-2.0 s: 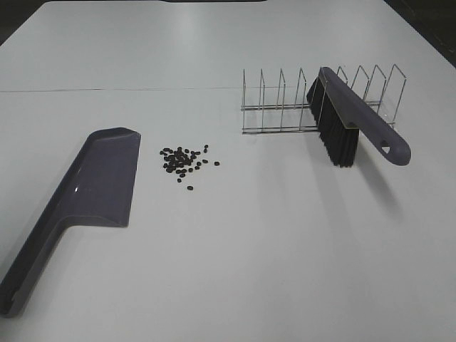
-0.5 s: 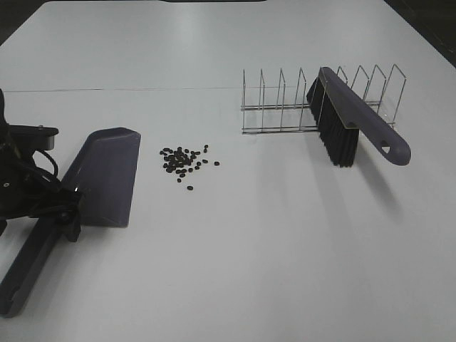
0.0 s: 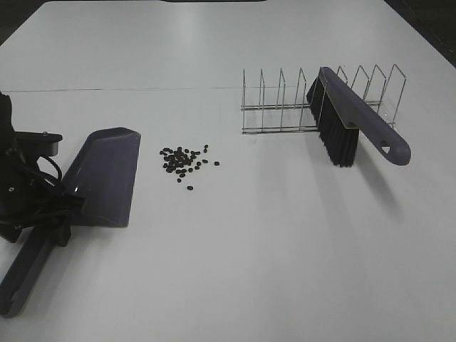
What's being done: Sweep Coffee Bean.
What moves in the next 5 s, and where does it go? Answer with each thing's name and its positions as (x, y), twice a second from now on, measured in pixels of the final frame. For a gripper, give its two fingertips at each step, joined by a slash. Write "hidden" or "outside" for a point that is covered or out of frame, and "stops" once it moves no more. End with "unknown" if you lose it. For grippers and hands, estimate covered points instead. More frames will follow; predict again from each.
left gripper: (13, 242)/(63, 246) (23, 243)/(51, 246) (24, 242)/(52, 246) (25, 242)/(53, 246) stops
right gripper: outside outside outside outside outside outside (447, 143)/(455, 145) (383, 76)/(448, 79) (330, 99)/(395, 101) (325, 116)/(374, 116) (333, 121)/(366, 120)

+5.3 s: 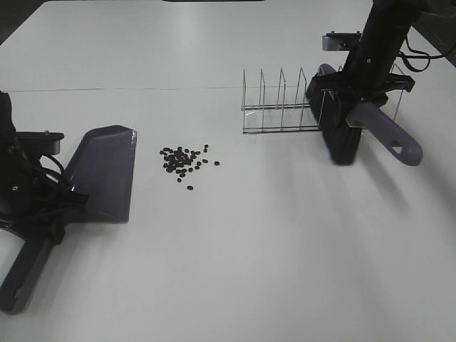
gray hand brush with black bristles: (354, 115) (363, 97) (360, 81) (321, 99) (300, 139) (284, 146) (267, 153) (239, 170) (195, 187) (144, 187) (119, 183)
coffee beans: (183, 162) (183, 162) (183, 162) (183, 162) (183, 162) (183, 162) (183, 162) (182, 162) hidden (98, 177) (94, 178)
right gripper: (338, 125)/(361, 123) (346, 107)/(371, 104) (341, 93)/(368, 89) (300, 112)/(326, 105) (281, 150)/(302, 141) (265, 157)/(286, 148) (249, 163)/(269, 154) (223, 181)/(245, 173) (176, 198)/(202, 192) (121, 194)/(147, 195) (95, 186)/(122, 191)

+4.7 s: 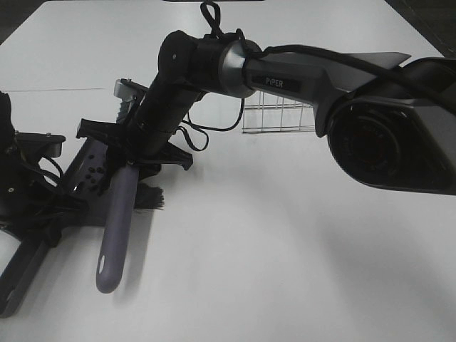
gray dustpan: (75, 206) (75, 206) (75, 206) (75, 206) (75, 206) (75, 206) (74, 206) (74, 206) (74, 206) (74, 205) (75, 189)
gray hand brush with black bristles: (126, 185) (115, 183) (119, 166) (128, 150) (188, 133) (177, 171) (129, 196) (100, 175) (113, 137) (144, 110) (168, 98)
coffee beans: (98, 177) (92, 179) (95, 180) (102, 179) (104, 177) (103, 177) hidden (100, 167) (99, 168) (99, 166) (100, 153)
left gripper: (25, 242)/(53, 247) (25, 242)/(53, 247) (25, 242)/(53, 247) (25, 242)/(53, 247) (25, 242)/(53, 247) (25, 242)/(53, 247) (25, 242)/(53, 246) (24, 242)/(53, 246) (24, 242)/(53, 246) (25, 242)/(54, 245) (27, 221)/(55, 226)
right gripper: (102, 191)/(128, 194) (92, 184)/(118, 190) (99, 168)/(125, 173) (113, 153)/(139, 155) (175, 142)/(202, 137) (160, 186)/(188, 181) (111, 208)/(140, 206) (82, 181)/(112, 179) (98, 146)/(128, 142) (132, 120)/(160, 114) (156, 108)/(183, 102)

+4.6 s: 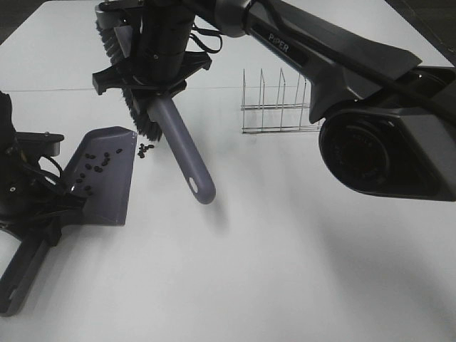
gray dustpan: (73, 204) (76, 186) (77, 188) stops
gray hand brush with black bristles: (150, 105) (172, 98) (182, 112) (190, 122) (179, 130) (149, 137) (143, 124) (165, 109) (183, 103) (179, 106) (152, 134)
coffee beans: (99, 166) (100, 151) (102, 152) (104, 153) (104, 153) (102, 154) stops
left gripper: (26, 242)/(54, 245) (28, 218)/(55, 222) (32, 220)/(59, 225) (34, 222)/(61, 227) stops
right gripper: (138, 115)/(166, 108) (160, 108)/(187, 102) (169, 124)/(195, 118) (178, 136)/(203, 129) (167, 142)/(191, 135) (139, 148)/(163, 142) (134, 137)/(159, 130) (156, 123)/(180, 115) (173, 117)/(196, 108) (169, 120)/(192, 112) (140, 144)/(165, 138)

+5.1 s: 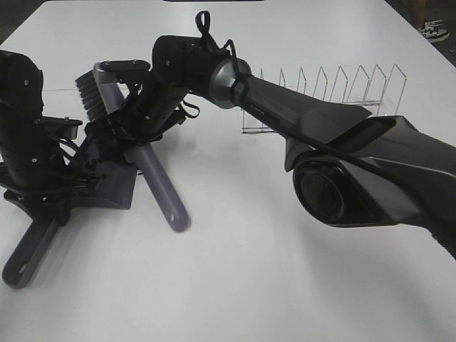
gray hand brush with black bristles: (128, 143) (111, 130) (144, 110) (200, 118) (236, 127) (242, 138) (212, 168) (178, 168) (130, 151) (187, 114) (192, 99)
right gripper: (119, 153)/(143, 148) (98, 139)/(124, 133) (133, 122)/(158, 115) (188, 130)/(213, 123) (222, 139)/(246, 131) (226, 150)/(250, 139) (197, 184)/(220, 173) (162, 180)/(187, 173) (116, 160)/(143, 155) (174, 123)/(200, 117) (179, 107)/(206, 102)

